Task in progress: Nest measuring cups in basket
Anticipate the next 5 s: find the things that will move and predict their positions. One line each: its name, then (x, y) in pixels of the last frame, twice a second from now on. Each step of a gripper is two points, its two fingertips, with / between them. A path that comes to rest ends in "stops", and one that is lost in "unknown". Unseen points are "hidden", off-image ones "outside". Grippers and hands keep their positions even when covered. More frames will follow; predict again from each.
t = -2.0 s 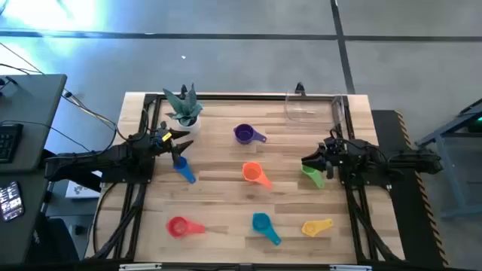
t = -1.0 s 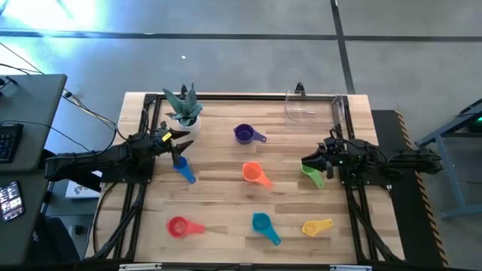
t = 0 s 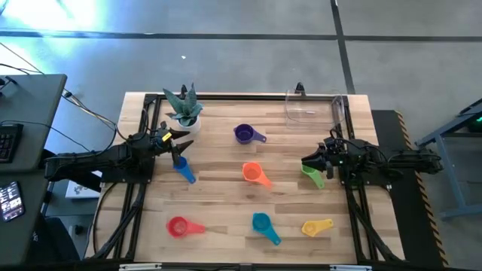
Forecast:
robot's left gripper: (191, 134)/(194, 142) (191, 134)/(194, 142) (191, 133)/(194, 140) (191, 134)/(194, 140) (191, 134)/(193, 139) (188, 127)/(189, 131) (192, 112)/(193, 116) (217, 108)/(220, 115) (239, 108)/(242, 117) (250, 120)/(252, 129) (251, 133)/(252, 142)
robot's right gripper: (302, 163)/(301, 161) (302, 163)/(301, 161) (302, 163)/(301, 160) (301, 162)/(301, 160) (301, 155)/(301, 153) (302, 148)/(302, 147) (303, 142)/(303, 142) stops

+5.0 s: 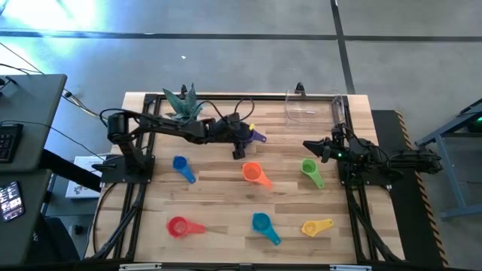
purple measuring cup: (248, 134) (248, 134) (248, 134) (247, 134) (244, 136) (235, 145) (228, 157) (223, 174) (222, 186) (223, 191) (224, 192)
robot's left gripper: (251, 133)/(252, 142) (247, 137)/(248, 146) (245, 138)/(246, 145) (244, 140)/(244, 142) (242, 144)/(242, 145) (234, 147)/(234, 148) (223, 167)/(224, 168) (219, 184)/(219, 185) (218, 195)/(218, 196) (221, 201)/(221, 202) (222, 203)/(222, 205)
robot's right gripper: (303, 143)/(303, 142) (302, 145)/(303, 144) (302, 145)/(303, 144) (302, 145)/(303, 144) (302, 145)/(303, 144) (302, 145)/(303, 144) (302, 145)/(303, 144) (303, 143)/(303, 142) (307, 145)/(305, 145) (298, 153)/(297, 153) (296, 152)/(296, 151)

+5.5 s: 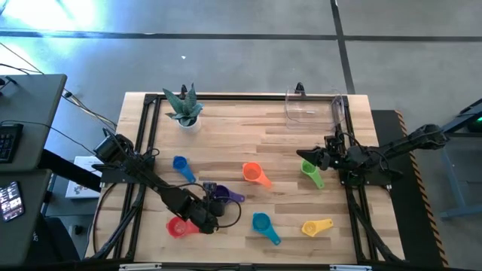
robot's left gripper: (221, 206)/(221, 208) (221, 206)/(221, 208) (222, 203)/(222, 208) (223, 201)/(223, 207) (222, 198)/(221, 205) (222, 184)/(221, 191) (225, 165)/(224, 172) (216, 147)/(218, 154) (202, 137)/(205, 143) (200, 134)/(203, 140) (199, 129)/(202, 136)
robot's right gripper: (297, 152)/(296, 151) (297, 152)/(296, 152) (296, 154)/(296, 153) (296, 154)/(296, 153) (297, 153)/(296, 152) (298, 145)/(298, 142) (286, 151)/(287, 148) (273, 157)/(275, 155) (261, 162)/(264, 158) stops

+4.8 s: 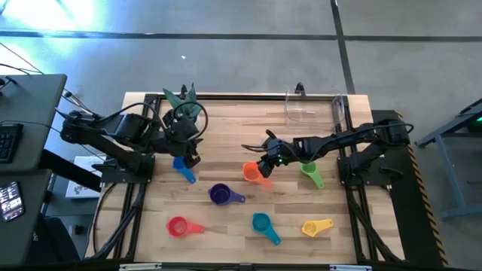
orange measuring cup: (256, 174) (256, 174) (256, 174) (260, 175) (263, 176) (258, 172) (252, 167) (244, 166) (237, 170) (230, 170) (224, 171)
robot's left gripper: (199, 132)/(203, 138) (199, 128)/(202, 134) (199, 128)/(202, 134) (198, 128)/(202, 134) (198, 128)/(202, 134) (199, 128)/(202, 135) (199, 130)/(202, 137) (200, 141)/(202, 147) (199, 154)/(201, 160) (193, 163)/(194, 170) (189, 174)/(189, 181)
robot's right gripper: (257, 163)/(261, 159) (259, 165)/(262, 160) (259, 167)/(263, 163) (259, 171)/(263, 168) (261, 171)/(261, 171) (255, 170)/(255, 170) (249, 159)/(249, 159) (242, 158)/(242, 158) (235, 165)/(235, 165) (228, 163)/(228, 163) (224, 162)/(224, 162)

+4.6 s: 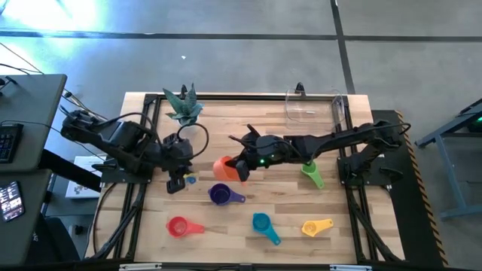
orange measuring cup: (228, 170) (222, 172) (216, 176) (221, 186) (226, 192) stops
robot's left gripper: (192, 166)/(193, 173) (188, 176)/(188, 183) (187, 176)/(187, 183) (186, 169)/(187, 176) (187, 167)/(188, 174) (187, 167)/(188, 174) (187, 167)/(188, 174) (187, 167)/(188, 174) (185, 171)/(186, 178) (175, 190)/(175, 197) (172, 204)/(172, 212)
robot's right gripper: (226, 163)/(226, 163) (222, 162)/(222, 162) (214, 169)/(214, 169) (219, 180)/(219, 180) (224, 185)/(224, 185) (225, 185)/(225, 185) (226, 187)/(226, 187) (225, 187)/(227, 184) (224, 186)/(226, 184) (224, 184)/(226, 182) (224, 176)/(226, 174)

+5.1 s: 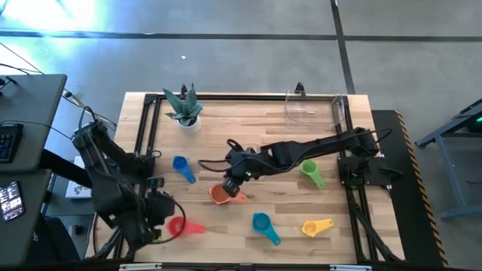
red measuring cup: (183, 227) (183, 227) (183, 227) (183, 227) (182, 227) (184, 223) (193, 214) (210, 198) (221, 188) (223, 190) (224, 192)
robot's left gripper: (172, 204)/(172, 212) (172, 210)/(172, 218) (174, 214)/(174, 221) (174, 212)/(174, 219) (175, 212)/(175, 218) (175, 217)/(175, 217) (188, 205)/(188, 205) (205, 191)/(205, 191) (215, 181)/(215, 182) stops
robot's right gripper: (224, 175)/(227, 172) (229, 164)/(231, 161) (234, 166)/(236, 163) (236, 166)/(238, 163) (236, 166)/(238, 162) (236, 164)/(238, 161) (236, 161)/(238, 159) (237, 144)/(240, 142) (238, 134)/(241, 132) stops

